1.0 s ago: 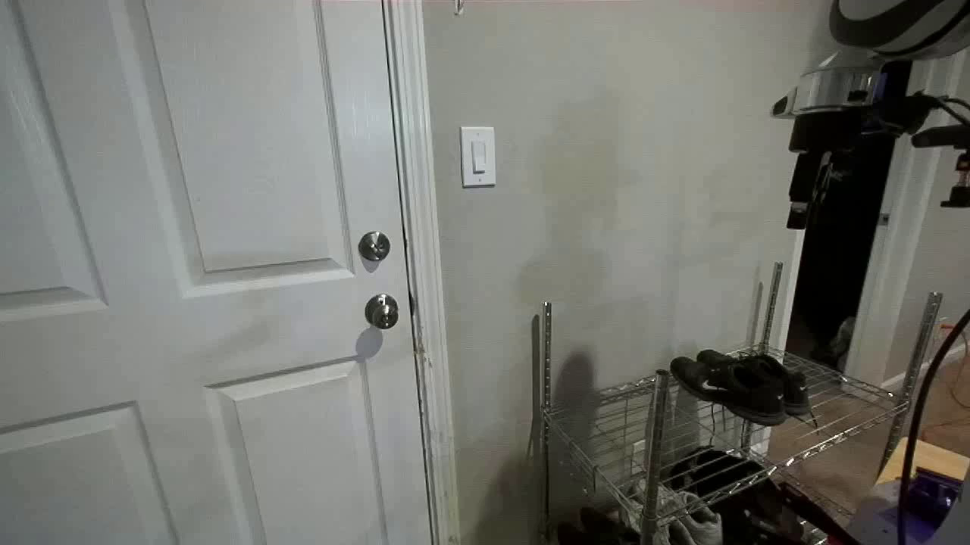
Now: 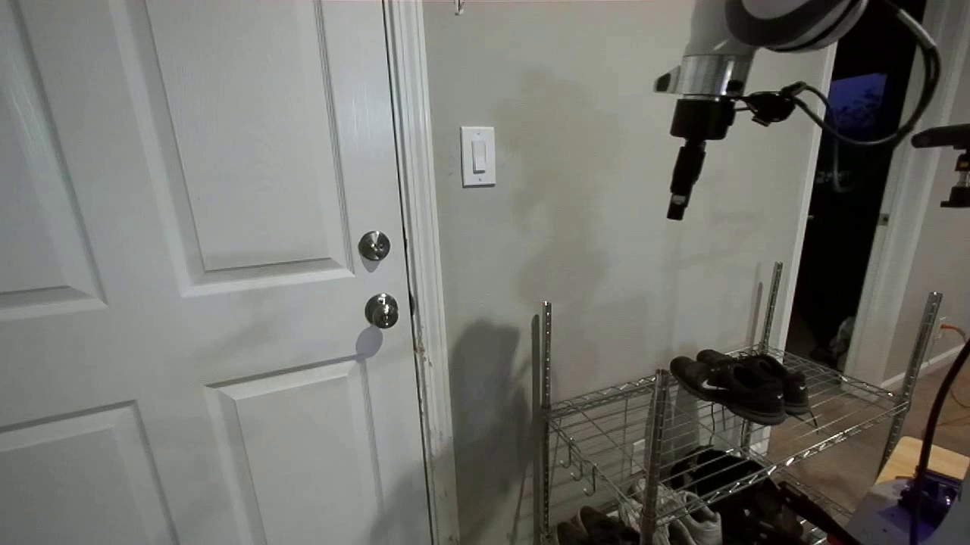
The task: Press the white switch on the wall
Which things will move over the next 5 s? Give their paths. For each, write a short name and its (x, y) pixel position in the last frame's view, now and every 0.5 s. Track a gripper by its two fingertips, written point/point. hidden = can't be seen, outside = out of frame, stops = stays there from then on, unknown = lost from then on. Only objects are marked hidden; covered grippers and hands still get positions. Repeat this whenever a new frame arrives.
gripper: (683, 207)/(676, 219) (612, 194)/(599, 209) (608, 193)/(594, 209) (596, 191)/(581, 206) (545, 189)/(533, 198) (525, 187)/(522, 189) (510, 181)/(510, 181) (494, 174)/(494, 174) (485, 164)/(485, 165) stops

